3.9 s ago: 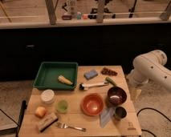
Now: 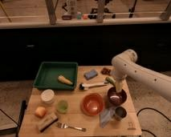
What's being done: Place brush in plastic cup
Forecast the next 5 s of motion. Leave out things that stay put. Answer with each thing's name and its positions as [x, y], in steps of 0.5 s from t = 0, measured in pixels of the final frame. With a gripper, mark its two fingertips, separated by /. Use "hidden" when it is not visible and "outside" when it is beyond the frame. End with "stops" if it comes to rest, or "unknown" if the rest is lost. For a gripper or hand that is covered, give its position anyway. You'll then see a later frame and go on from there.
robot's right gripper: [118, 92]/[112, 76] [115, 90]/[109, 75] [114, 90]/[107, 75] [113, 90]/[106, 76] [111, 90]/[105, 76] [111, 91]/[104, 77] [110, 91]/[103, 78] [110, 90]/[103, 76] [108, 89]/[100, 75] [103, 89]/[95, 76] [102, 91]/[94, 79]

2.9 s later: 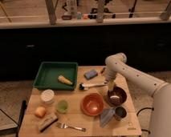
white dish brush with black bristles: [94, 86] [94, 86] [94, 86] [94, 86] [94, 86] [94, 86] [94, 86] [93, 86] [90, 87] [88, 88] [86, 89]
robot's right gripper: [110, 91]/[103, 78] [110, 90]/[103, 77] [108, 89]/[100, 75] [104, 89]/[96, 76] [102, 91]/[94, 78] [102, 92]/[94, 80] [101, 92]/[94, 80] [98, 89]/[96, 85] [97, 87]/[96, 87] [97, 87]/[96, 87] [98, 85]/[97, 84]

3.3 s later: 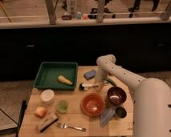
white dish brush with black bristles: [94, 86] [91, 87] [89, 88] [87, 89] [85, 90] [83, 91] [80, 92] [78, 93] [76, 94] [74, 95] [72, 96]
robot's right gripper: [100, 90]/[96, 83] [97, 87]/[97, 86] [97, 88]/[96, 87] [98, 85]/[97, 84] [99, 84]/[98, 83] [98, 84]/[97, 83] [93, 85]/[93, 85] [88, 87]/[87, 87] [82, 91]/[81, 90] [78, 94]/[77, 94] [75, 96]/[75, 95]

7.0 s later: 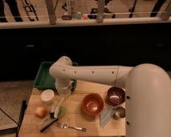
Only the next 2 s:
green plastic cup: [60, 111] [60, 110] [61, 110] [62, 110] [64, 110]

